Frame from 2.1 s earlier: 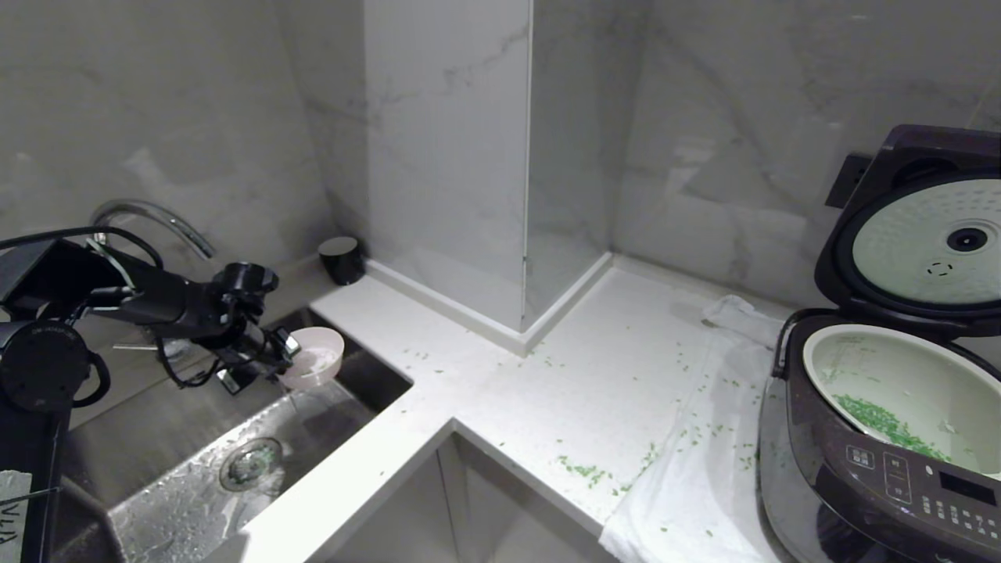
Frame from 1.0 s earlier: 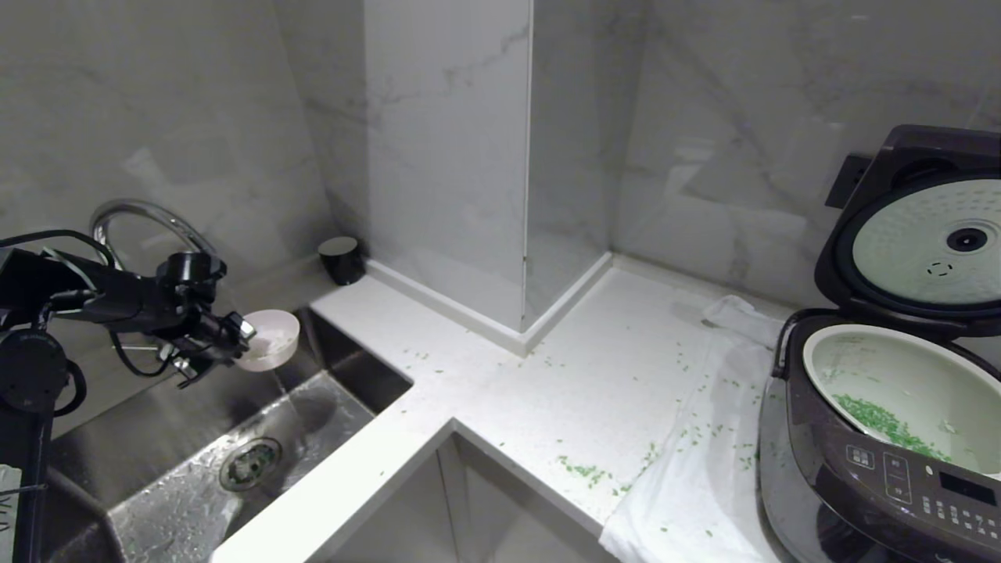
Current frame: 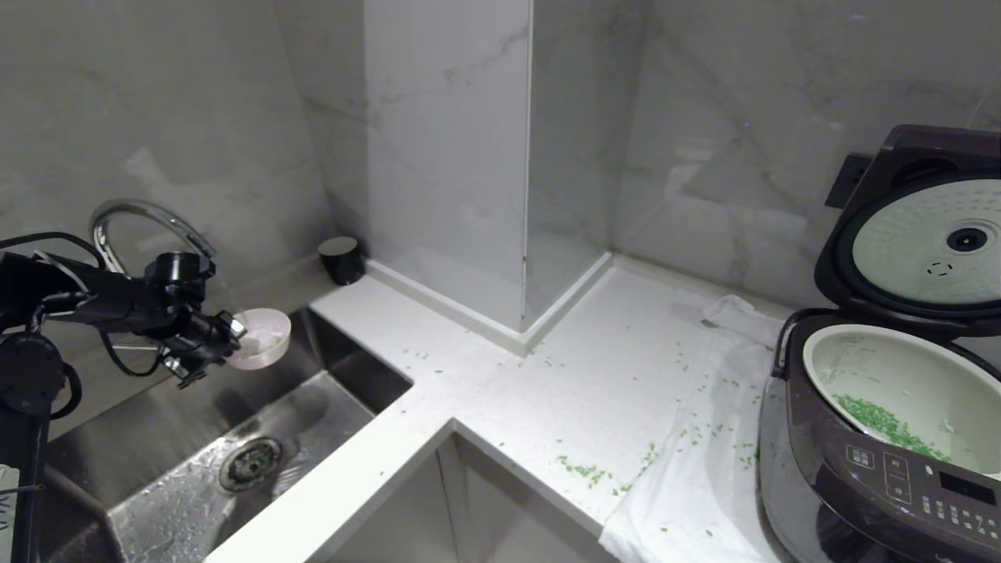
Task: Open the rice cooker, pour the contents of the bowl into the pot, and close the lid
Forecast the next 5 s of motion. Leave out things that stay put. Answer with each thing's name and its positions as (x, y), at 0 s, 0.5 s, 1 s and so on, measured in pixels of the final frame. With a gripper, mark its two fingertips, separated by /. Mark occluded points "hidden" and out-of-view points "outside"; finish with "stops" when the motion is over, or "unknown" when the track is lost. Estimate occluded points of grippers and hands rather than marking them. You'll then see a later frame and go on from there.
pink bowl: (256, 338) (259, 346) (292, 356) (361, 362) (434, 366) (484, 378) (503, 392) stops
robot's left gripper: (227, 355)/(229, 353) (227, 355)/(229, 353) (260, 377)/(262, 375) (331, 370)/(334, 368) (411, 375)/(414, 374) (465, 382)/(467, 381) (474, 396)/(478, 394) (455, 395)/(492, 379) (407, 379)/(459, 352) (306, 381)/(370, 345) (245, 379)/(292, 353)

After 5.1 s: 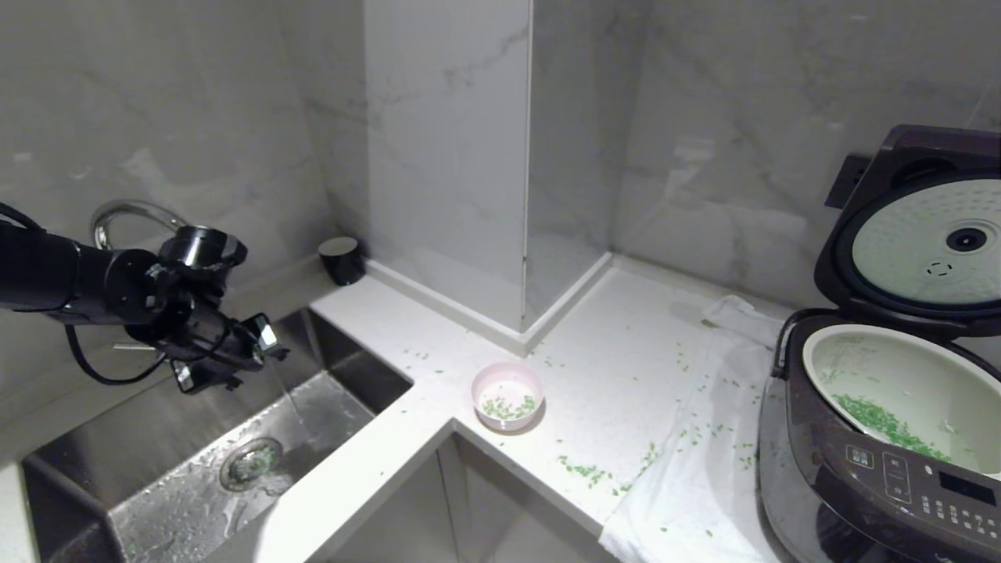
robot's left gripper: (238, 378)/(280, 355) (208, 381)/(211, 380) (154, 366)/(156, 365) (142, 355)/(144, 353) (137, 349)/(139, 348) (130, 339)/(133, 338) (126, 338)/(128, 337) (152, 355)/(155, 354) (204, 366)/(206, 365) (211, 391)/(213, 391) (142, 442)/(144, 443)

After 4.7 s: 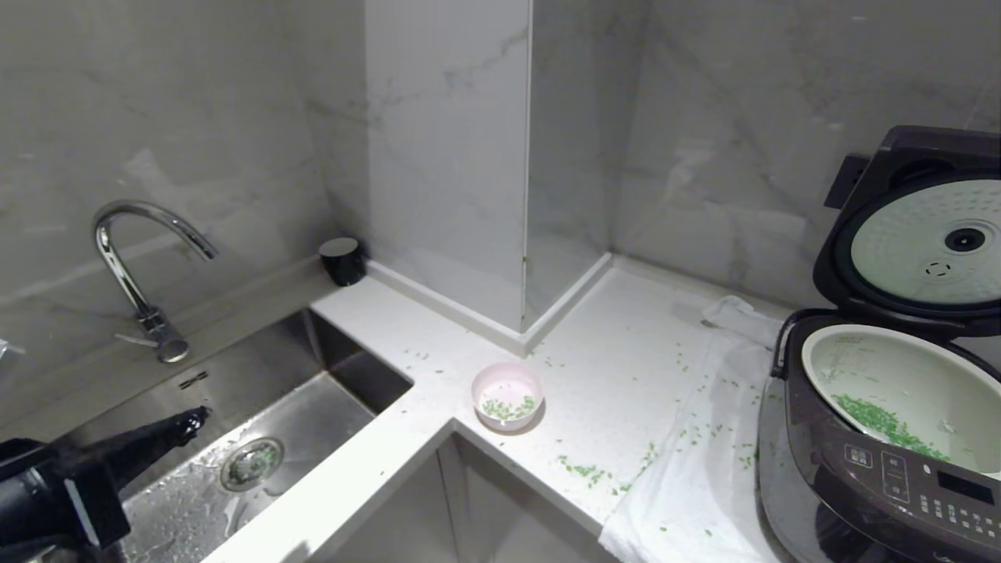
pink bowl: (507, 397) (507, 397) (507, 397) (507, 397) (507, 397) (507, 397) (507, 397) (494, 393) (467, 383) (440, 374) (343, 385)
chrome faucet lever: (138, 339) (138, 339) (138, 339) (138, 339) (138, 339) (138, 339) (138, 339) (123, 342) (92, 346) (61, 351) hidden
robot's left gripper: (197, 413)/(199, 413) (85, 467)/(88, 468) (5, 518)/(9, 519) outside outside outside outside outside stops

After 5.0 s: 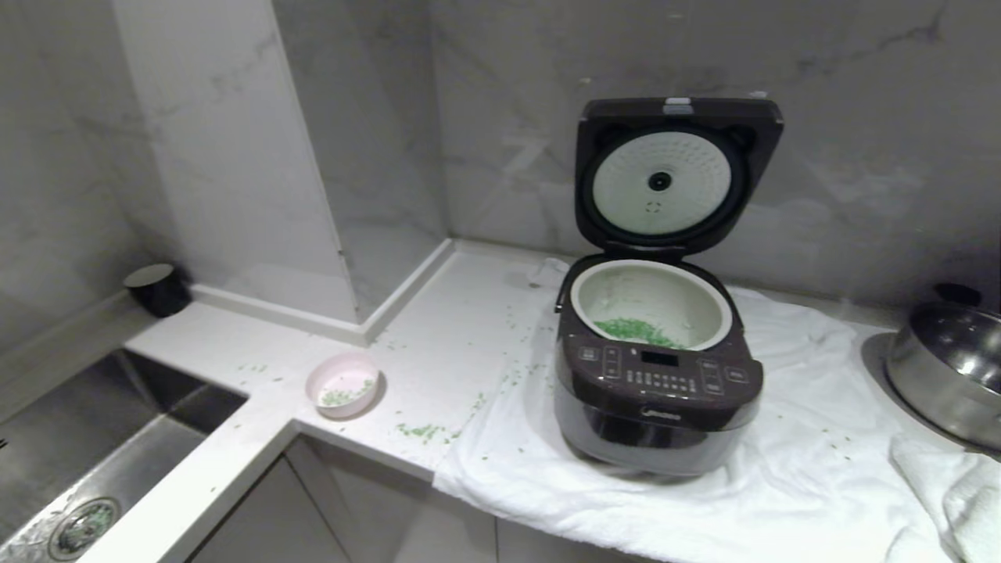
pink bowl: (343, 385) (243, 433) (153, 480) (127, 515) (114, 532) stops
robot's left gripper: outside outside outside outside outside (24, 487)/(29, 486) (42, 536)/(46, 535) outside/(74, 547) (26, 541)/(109, 507) outside/(103, 522) outside/(124, 539)

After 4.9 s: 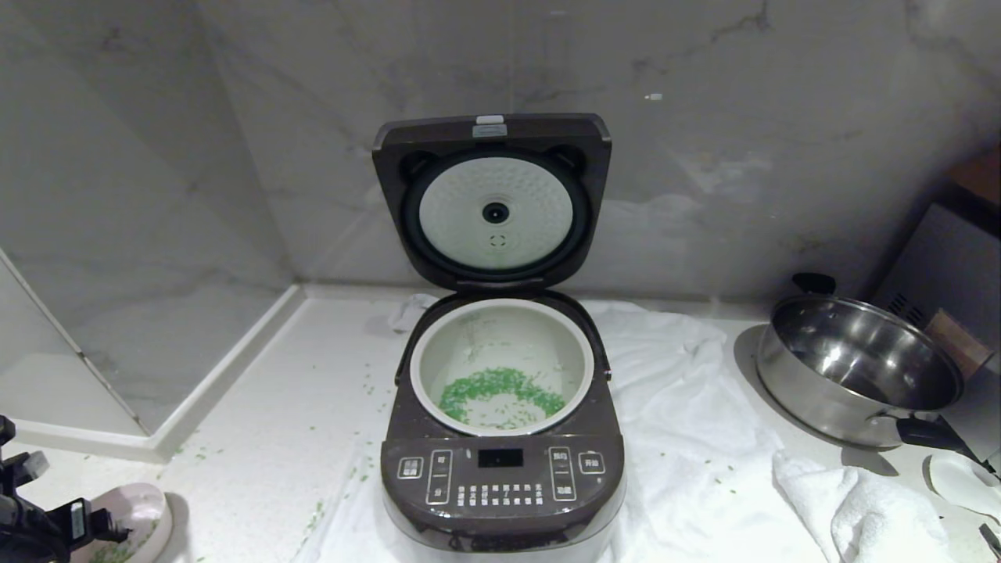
pink bowl: (114, 532) (119, 531) (124, 530) (129, 528) (148, 531) (187, 517) (224, 489) (257, 457) (281, 417) (306, 377) (337, 341)
robot's left gripper: outside/(122, 537) outside/(113, 554) outside outside outside (152, 546)/(156, 544) (194, 506)/(198, 504) (221, 475)/(225, 473) (245, 450)/(249, 449) (269, 395)/(272, 394) (298, 355)/(302, 353)

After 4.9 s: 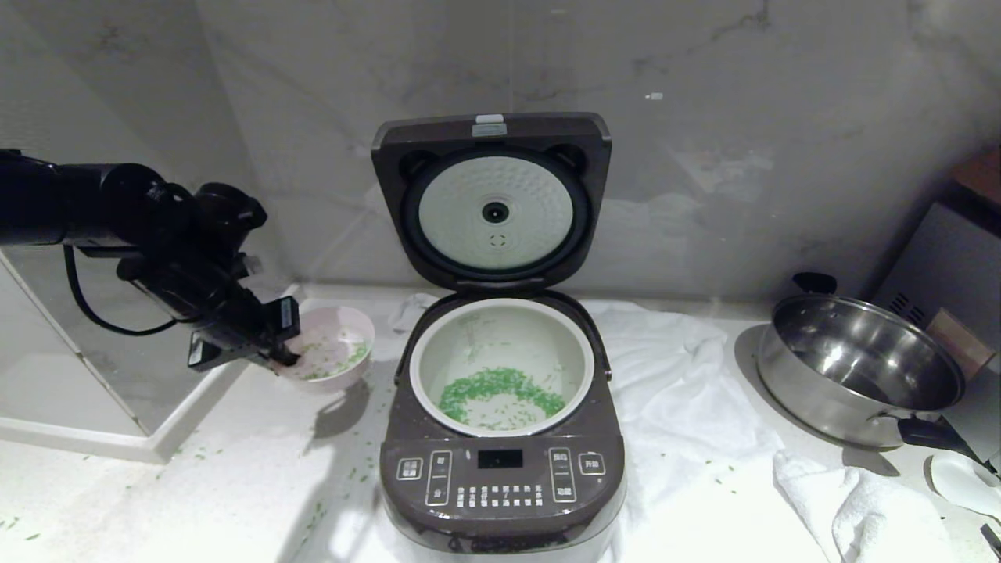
pink bowl: (324, 347) (373, 324) (413, 317) (448, 319) (483, 320) (500, 299) (510, 269) (511, 262) (508, 263) (483, 279) (428, 317)
robot's left gripper: (289, 365)/(292, 364) (338, 332)/(341, 331) (391, 336)/(394, 335) (438, 328)/(441, 327) (455, 328)/(458, 327) (476, 315)/(479, 314) (488, 262)/(490, 262) (490, 265)/(493, 264) (486, 254)/(488, 254) (452, 267)/(454, 267) (419, 316)/(422, 316)

